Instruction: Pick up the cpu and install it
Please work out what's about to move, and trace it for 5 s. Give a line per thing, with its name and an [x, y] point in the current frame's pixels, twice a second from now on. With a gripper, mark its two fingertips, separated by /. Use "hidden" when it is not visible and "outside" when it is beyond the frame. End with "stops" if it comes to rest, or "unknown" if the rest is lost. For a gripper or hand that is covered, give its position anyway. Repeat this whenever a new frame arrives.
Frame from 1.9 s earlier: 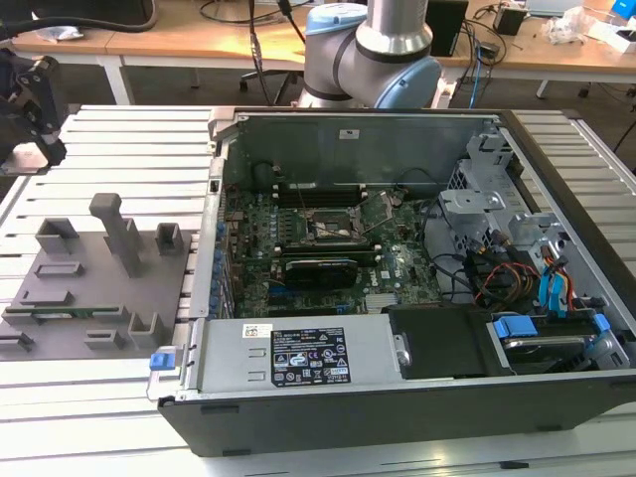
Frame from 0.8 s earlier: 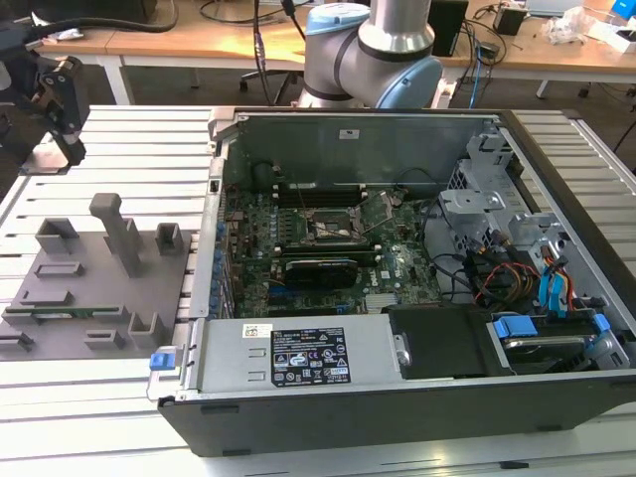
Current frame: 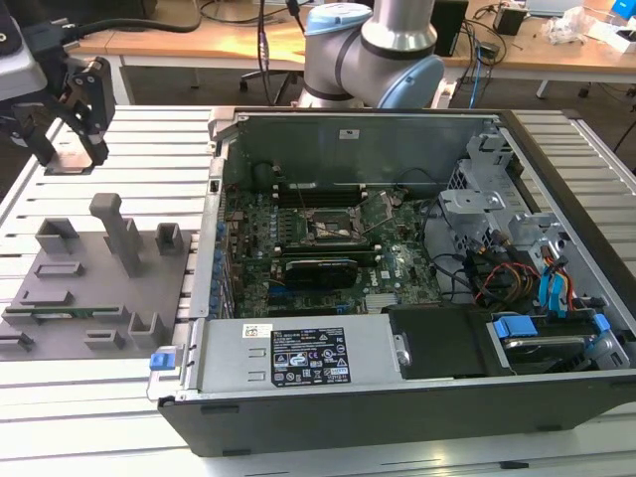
square silver CPU: [71, 159] [83, 159] [96, 159] [108, 159] [122, 159] [136, 158] [152, 158] [170, 158] [188, 158] [206, 158] [228, 158]
gripper: [100, 162]/[56, 164] [111, 162]/[67, 164] [120, 162]/[77, 163] [135, 162]/[92, 163] [149, 162]/[105, 163] [162, 162]/[119, 163] [176, 162]/[133, 163] [188, 162]/[145, 163] [205, 162]/[162, 163] [230, 162]/[188, 163] [251, 162]/[208, 163]

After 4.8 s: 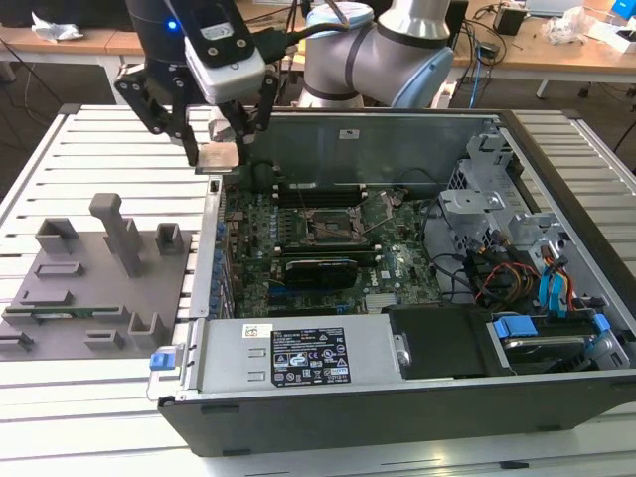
square silver CPU: [218, 158] [245, 157] [271, 157] [298, 157] [309, 160] [321, 162] [332, 165] [332, 171] [333, 178] [335, 185] [338, 192]
gripper: [242, 162]/[199, 163] [265, 162]/[223, 163] [290, 162]/[248, 163] [318, 162]/[276, 163] [341, 162]/[299, 163] [352, 162]/[311, 163] [352, 168]/[311, 169] [351, 175]/[311, 177] [351, 182]/[312, 183] [353, 190]/[315, 191] [356, 197]/[318, 198]

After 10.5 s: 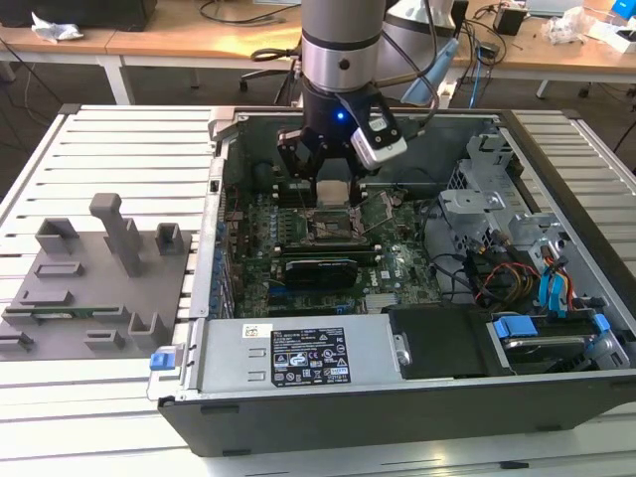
square silver CPU: [333, 194] [334, 197] [334, 201] [335, 204] [336, 208] stops
gripper: [348, 196]/[316, 197] [348, 200]/[316, 201] [350, 204]/[319, 205] [350, 209]/[320, 210] stops

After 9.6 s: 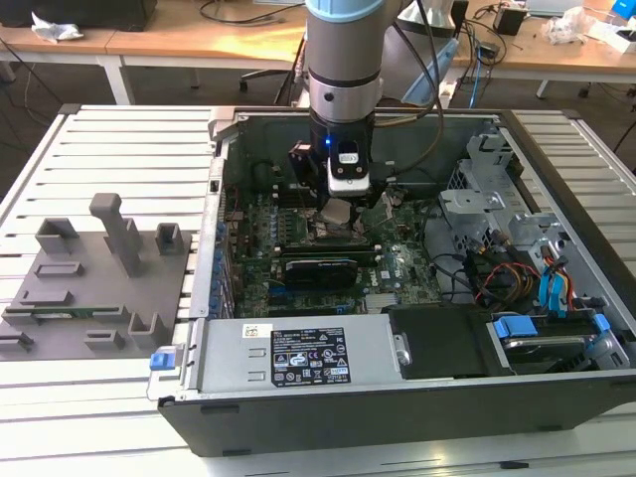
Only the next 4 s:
gripper: [352, 220]/[324, 210] [351, 221]/[325, 210] [351, 222]/[325, 210] [350, 224]/[327, 210] [348, 226]/[328, 210] [347, 228]/[329, 210] [346, 229]/[330, 210] stops

